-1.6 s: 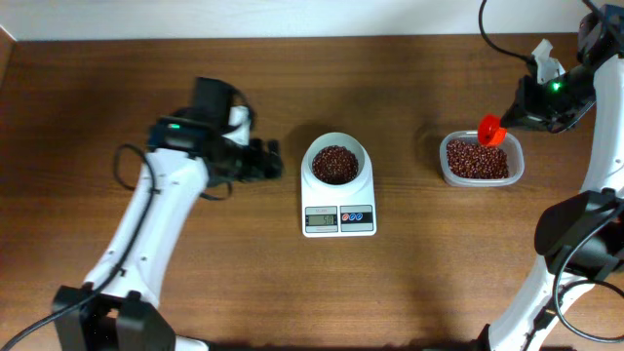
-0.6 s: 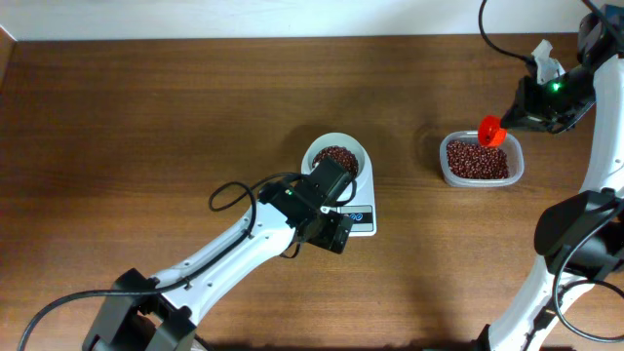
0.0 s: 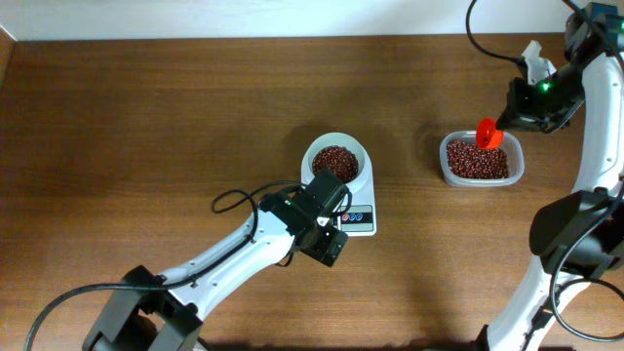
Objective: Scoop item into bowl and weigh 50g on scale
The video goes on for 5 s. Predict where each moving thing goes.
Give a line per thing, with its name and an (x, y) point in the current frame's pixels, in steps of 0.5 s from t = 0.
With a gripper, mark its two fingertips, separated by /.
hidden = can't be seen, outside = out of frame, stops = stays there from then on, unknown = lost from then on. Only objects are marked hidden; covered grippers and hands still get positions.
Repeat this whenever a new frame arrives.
orange measuring scoop: (498, 129) (495, 134) (492, 139) (475, 137) (436, 125) (398, 112) (376, 133) (358, 162) (354, 168) (354, 162) (354, 152)
robot's right gripper: (498, 126)/(499, 126) (485, 130)/(485, 130) (476, 139)/(476, 139) (491, 139)/(491, 139) (490, 123)/(491, 123) (408, 103)/(408, 103) (351, 150)/(351, 150) (354, 166)/(354, 166) (355, 167)/(355, 167) (350, 157)/(350, 157) (354, 151)/(355, 151)

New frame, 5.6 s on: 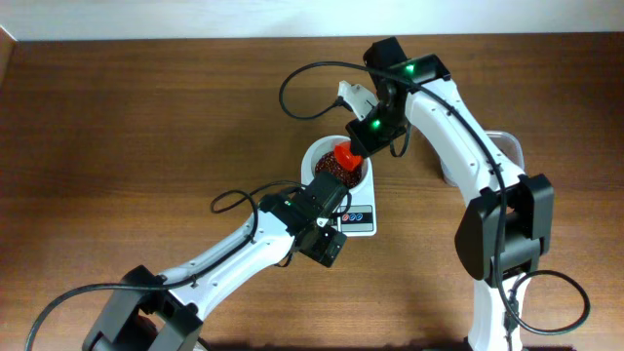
robot's right gripper: (354, 151)/(354, 151) (358, 146)/(358, 146) (346, 156)/(346, 156) (350, 158)/(350, 158) (363, 144)/(363, 144) (371, 132)/(371, 132) (354, 138)/(354, 138) (356, 149)/(356, 148) (339, 163)/(339, 163) (357, 146)/(357, 146) (368, 151)/(368, 151)

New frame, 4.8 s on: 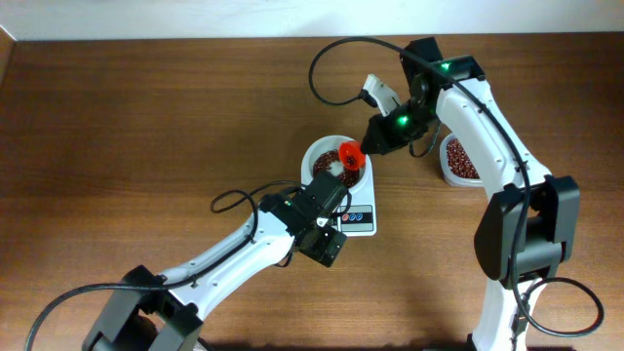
orange measuring scoop: (361, 150) (362, 146) (349, 152) (341, 153) (343, 155) (346, 150) (346, 140) (358, 139) (363, 138) (365, 136) (366, 134)
robot's right gripper: (364, 150)/(364, 150) (367, 144)/(367, 144) (349, 152)/(349, 152) (343, 153)/(343, 153) (349, 155)/(350, 155) (336, 163)/(336, 163) (345, 144)/(345, 144) (362, 139)/(362, 139) (367, 132)/(367, 132) stops

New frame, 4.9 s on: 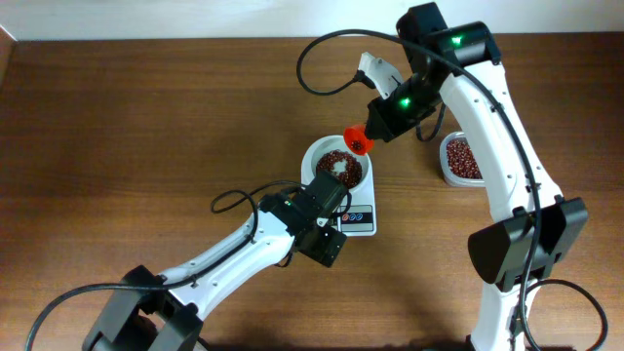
orange measuring scoop: (367, 135) (361, 131) (355, 132) (352, 135) (372, 120) (461, 110) (491, 116) (495, 133) (501, 143) stops
robot's right gripper: (368, 134)/(368, 134) (370, 130)/(370, 130) (353, 137)/(353, 137) (356, 135)/(357, 134) (364, 124)/(365, 123) (466, 108)/(467, 108) (500, 111)/(500, 111) (483, 135)/(487, 136) (468, 134)/(507, 141) (470, 136)/(500, 140) (469, 136)/(505, 140)

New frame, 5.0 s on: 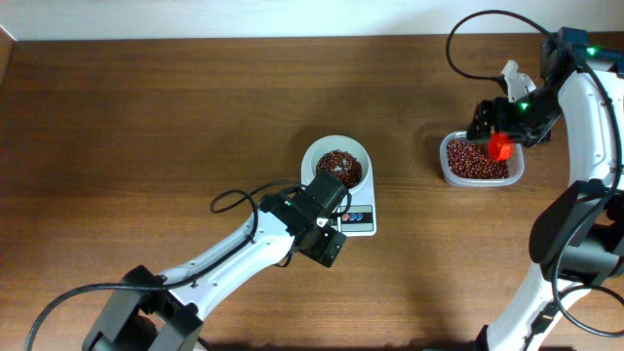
orange measuring scoop: (503, 142) (486, 152) (489, 150) (494, 143) stops
robot's left gripper: (291, 226)/(331, 249) (291, 226)/(331, 249) (291, 226)/(331, 249) (291, 226)/(331, 249) (291, 226)/(331, 249) (291, 226)/(331, 249) (291, 226)/(331, 249) (291, 226)/(331, 249) (291, 226)/(331, 249) (288, 205)/(333, 230) (236, 222)/(288, 256)
robot's right gripper: (469, 136)/(505, 140) (467, 136)/(506, 140) (478, 123)/(522, 123) (481, 101)/(526, 100) (473, 103)/(516, 102) stops

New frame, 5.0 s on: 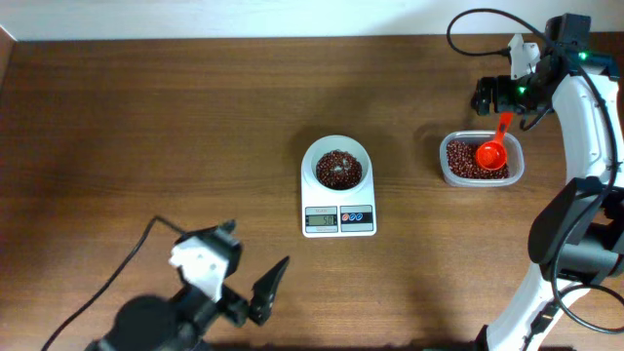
robot's left gripper: (236, 222)/(288, 256) (223, 225)/(273, 261) (249, 212)/(295, 241) (198, 213)/(249, 218) (174, 212)/(228, 215) stops
robot's right gripper: (473, 103)/(515, 102) (473, 103)/(515, 102) (473, 103)/(515, 102) (473, 103)/(515, 102) (473, 103)/(515, 102) (473, 103)/(515, 102) (473, 103)/(515, 102) (476, 89)/(523, 86) (518, 71)/(595, 53) (469, 146)/(526, 133) (433, 205)/(480, 190)

